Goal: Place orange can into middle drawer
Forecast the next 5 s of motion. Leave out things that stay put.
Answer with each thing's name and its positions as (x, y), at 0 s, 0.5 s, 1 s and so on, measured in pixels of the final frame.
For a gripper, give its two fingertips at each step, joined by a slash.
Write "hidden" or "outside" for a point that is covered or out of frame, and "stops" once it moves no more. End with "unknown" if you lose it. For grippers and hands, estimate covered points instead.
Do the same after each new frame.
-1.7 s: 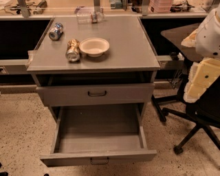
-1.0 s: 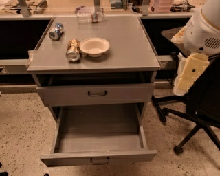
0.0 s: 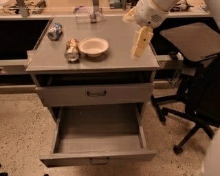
robot gripper: (135, 58)/(123, 19) (116, 56)/(105, 20) (97, 54)/(87, 20) (82, 55)/(74, 23) (78, 56)/(71, 26) (75, 56)/(69, 27) (70, 54)/(66, 26) (70, 57)/(68, 29) (73, 59)/(70, 33) (73, 58)/(71, 34) (74, 57)/(72, 34)

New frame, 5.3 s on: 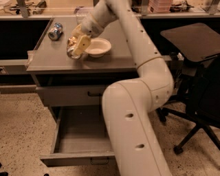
crumpled orange can: (74, 48) (66, 48) (59, 49) (52, 52) (47, 62) (50, 73) (68, 84) (78, 92) (86, 98) (98, 113) (102, 119)
robot gripper: (75, 56)/(72, 35) (68, 57)/(62, 34) (61, 59)/(51, 33) (56, 63)/(42, 37) (53, 73)/(35, 49) (56, 83)/(38, 59) (73, 96)/(60, 68) (82, 106)/(70, 75) (89, 111)/(79, 81) (101, 126)/(94, 97) (103, 132)/(98, 103)

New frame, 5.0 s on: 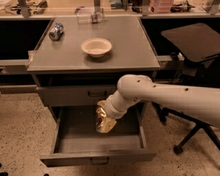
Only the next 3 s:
crumpled orange can: (102, 119) (103, 119) (105, 121) (107, 125) (107, 129) (108, 134) (109, 136)
robot gripper: (103, 132)/(98, 103) (104, 132)/(100, 104) (105, 133)/(102, 107) (107, 135)/(104, 111) (108, 140)/(104, 117) (110, 145)/(104, 119) (113, 150)/(104, 118)

